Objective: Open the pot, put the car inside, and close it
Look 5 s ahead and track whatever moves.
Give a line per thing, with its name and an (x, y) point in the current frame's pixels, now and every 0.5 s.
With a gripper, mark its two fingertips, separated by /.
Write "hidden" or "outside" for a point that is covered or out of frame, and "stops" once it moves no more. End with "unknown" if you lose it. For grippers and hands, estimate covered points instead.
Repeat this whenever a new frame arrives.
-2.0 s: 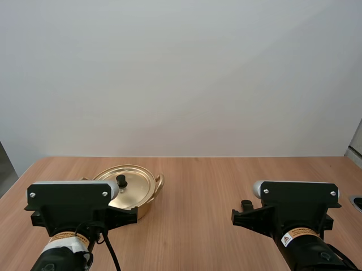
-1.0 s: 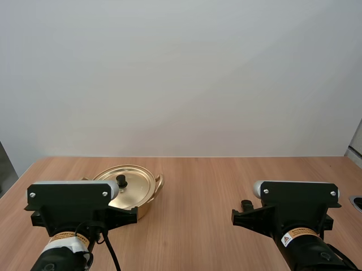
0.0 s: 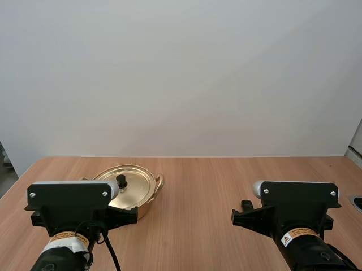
robot's left gripper: (102, 191)/(102, 191) (102, 191)/(102, 191) (102, 191)/(102, 191) (102, 191)/(102, 191) (102, 191)/(102, 191) (102, 191)/(102, 191) (102, 190)/(102, 190) (97, 166)/(97, 166) (90, 143)/(90, 143) (103, 156)/(103, 156) (121, 149)/(121, 149)
robot's right gripper: (267, 200)/(267, 200) (267, 200)/(267, 200) (267, 200)/(267, 200) (267, 200)/(267, 200) (267, 200)/(267, 200) (267, 200)/(267, 200) (265, 200)/(265, 200) (265, 200)/(265, 200) (269, 182)/(269, 182) (279, 178)/(279, 178) (283, 181)/(283, 181)

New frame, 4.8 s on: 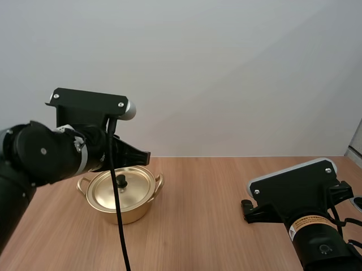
gold pot lid with black knob: (121, 189) (121, 189) (121, 189) (121, 189) (121, 189) (121, 189) (121, 189) (121, 189) (121, 189) (120, 188) (116, 150)
robot's left gripper: (120, 148)/(120, 148) (119, 168)/(119, 168) (119, 167)/(120, 168) (108, 166)/(132, 172) (108, 163)/(135, 170) (110, 177)/(135, 183) (112, 176)/(134, 182) (113, 178)/(133, 183) (114, 181)/(133, 185) (116, 180)/(126, 183) (115, 171)/(125, 174)

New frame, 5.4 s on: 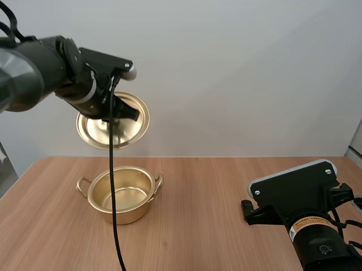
robot's left gripper: (109, 115)/(120, 119) outside outside outside outside outside stops
robot's right gripper: (284, 182)/(284, 182) (284, 182)/(284, 182) (298, 149)/(298, 149) (291, 136)/(291, 136) (262, 169)/(262, 169) (254, 195)/(254, 195) (237, 199)/(252, 196) (237, 209)/(258, 202) (237, 213)/(258, 206) (237, 215)/(257, 208) (241, 212)/(255, 207)

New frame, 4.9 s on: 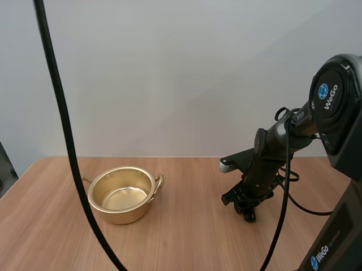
black toy car: (248, 211) (253, 212) (254, 205) (251, 169) (226, 124) (181, 113) (145, 139) (130, 165) (126, 180) (123, 195) (127, 193)
robot's right gripper: (239, 213)/(256, 206) (243, 211)/(254, 207) (244, 207)/(255, 202) (243, 164)/(255, 160) (218, 120)/(230, 116) (154, 92)/(166, 90) (130, 135)/(140, 130) (109, 167)/(117, 159) (113, 181)/(121, 173) (107, 200)/(114, 191) (114, 199)/(120, 189)

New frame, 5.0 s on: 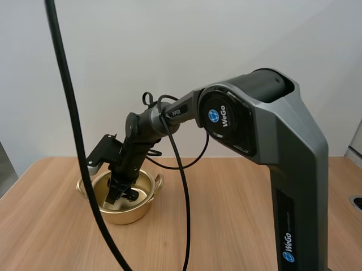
black toy car: (127, 193) (130, 199) stops
robot's right gripper: (114, 199)/(120, 189) (118, 205)/(123, 195) (117, 206)/(124, 193) (107, 173)/(116, 159) (120, 125)/(131, 112) (166, 90)/(182, 83) (215, 92)/(230, 90) (226, 104)/(241, 104) (235, 121)/(251, 121) (244, 142)/(260, 142) (241, 176)/(258, 174)

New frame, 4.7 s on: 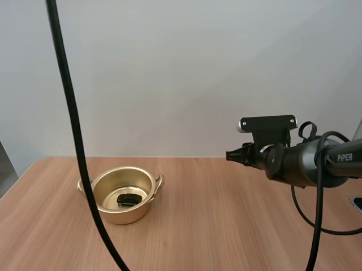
gold pot lid with black knob: hidden hidden hidden hidden hidden hidden hidden hidden hidden (99, 18) (107, 86)
robot's left gripper: outside outside outside outside outside outside outside outside outside outside (98, 83)/(113, 88)
robot's right gripper: (247, 150)/(264, 150) (234, 176)/(251, 173) (237, 176)/(254, 174) (239, 165)/(257, 162) (251, 126)/(272, 124) (282, 89)/(313, 87) (294, 81)/(328, 79) (264, 143)/(288, 143) (248, 193)/(268, 193) (247, 196)/(268, 195) (247, 196)/(268, 196)

